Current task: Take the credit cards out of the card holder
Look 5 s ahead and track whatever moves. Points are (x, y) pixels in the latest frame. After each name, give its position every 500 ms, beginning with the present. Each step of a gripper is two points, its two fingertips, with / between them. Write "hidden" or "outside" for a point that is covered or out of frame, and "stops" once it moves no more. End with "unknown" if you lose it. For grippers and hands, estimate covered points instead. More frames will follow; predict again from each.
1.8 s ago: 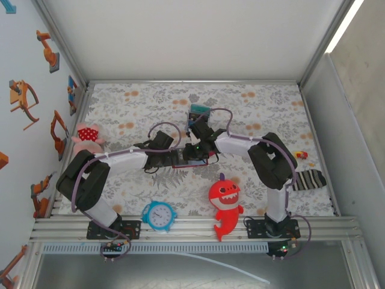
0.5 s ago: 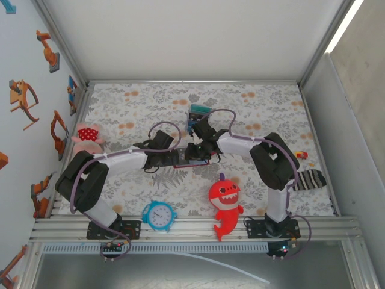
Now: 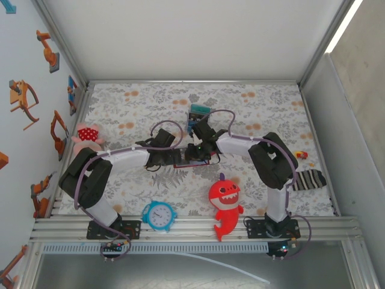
red card holder: (191, 157) (190, 156) (189, 156) (188, 155) (187, 155) (188, 155) (188, 155) (188, 155) (184, 156) stops
robot's right gripper: (185, 157)/(188, 158) (184, 157)/(187, 158) (184, 156)/(186, 157) (182, 156)/(185, 157) (183, 156)/(183, 156) (185, 156)/(185, 156) (190, 156)/(190, 156) (185, 149)/(187, 149) (184, 148)/(186, 149) (179, 149)/(182, 149) (179, 153)/(182, 154)

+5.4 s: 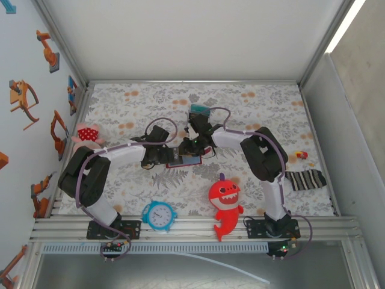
black credit card: (175, 156) (175, 156) (175, 155) (176, 155) (178, 155) (179, 155) (179, 155) (179, 154) (179, 154) (182, 152) (188, 136)
robot's right gripper: (178, 153)/(181, 153) (176, 151)/(179, 152) (176, 152)/(179, 153) (179, 152)/(179, 152) (183, 151)/(183, 151) (184, 152)/(184, 152) (184, 151)/(184, 151) (182, 149)/(183, 150) (180, 152)/(181, 152) (184, 149)/(184, 149) (187, 137)/(187, 137)

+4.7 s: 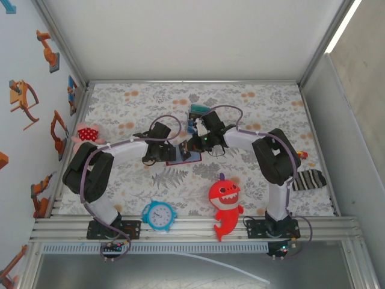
black credit card: (185, 151) (191, 126) (199, 113) (199, 116) stops
robot's left gripper: (152, 156)/(171, 155) (153, 153)/(173, 153) (146, 150)/(167, 149) (142, 147)/(163, 143) (137, 145)/(158, 141) (136, 144)/(157, 140) (136, 144)/(157, 140) (136, 144)/(156, 140) (131, 144)/(152, 138) (119, 153)/(138, 143) (108, 165)/(126, 152)
robot's right gripper: (185, 148)/(185, 148) (191, 124)/(191, 124) (200, 111)/(200, 111) (202, 111)/(202, 111) (200, 113)/(200, 113) (199, 113)/(199, 113) (199, 115)/(200, 114) (200, 112)/(201, 110) (197, 112)/(200, 109) (180, 139)/(185, 135) (167, 155)/(176, 149)

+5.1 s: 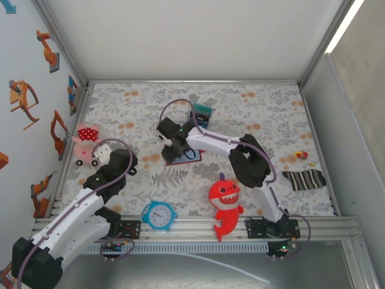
robot's left gripper: (108, 166)/(125, 152) (107, 166)/(125, 153) (107, 167)/(125, 153) (108, 167)/(125, 153) (110, 162)/(128, 149) (115, 160)/(133, 148) (133, 157)/(154, 152) (141, 158)/(161, 156) (147, 160)/(166, 158) stops
robot's right gripper: (167, 157)/(178, 149) (167, 159)/(177, 152) (166, 159)/(176, 153) (168, 158)/(173, 155) (172, 158)/(178, 155) (180, 155)/(186, 152) (190, 155)/(196, 152) (193, 147)/(199, 146) (181, 151)/(185, 150) (176, 155)/(180, 155) (175, 157)/(179, 157)

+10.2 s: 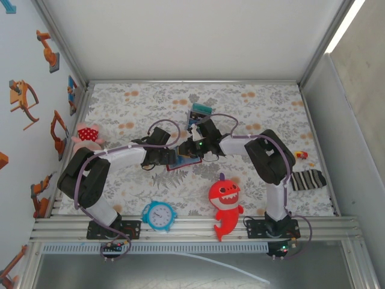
blue credit card: (177, 157) (179, 156) (180, 156) (183, 155) (187, 153) (191, 142) (197, 122) (199, 115) (198, 118) (198, 120) (197, 121)
robot's left gripper: (151, 159)/(171, 158) (151, 159)/(171, 158) (151, 159)/(171, 157) (150, 158)/(170, 157) (149, 158)/(168, 156) (147, 152)/(168, 150) stops
robot's right gripper: (176, 152)/(178, 153) (177, 154)/(177, 154) (181, 153)/(181, 153) (185, 152)/(185, 152) (188, 152)/(188, 152) (191, 139)/(191, 139) (197, 122)/(197, 122) (200, 115)/(200, 115) (199, 117)/(199, 117) (197, 120)/(197, 120) (197, 122)/(198, 120)

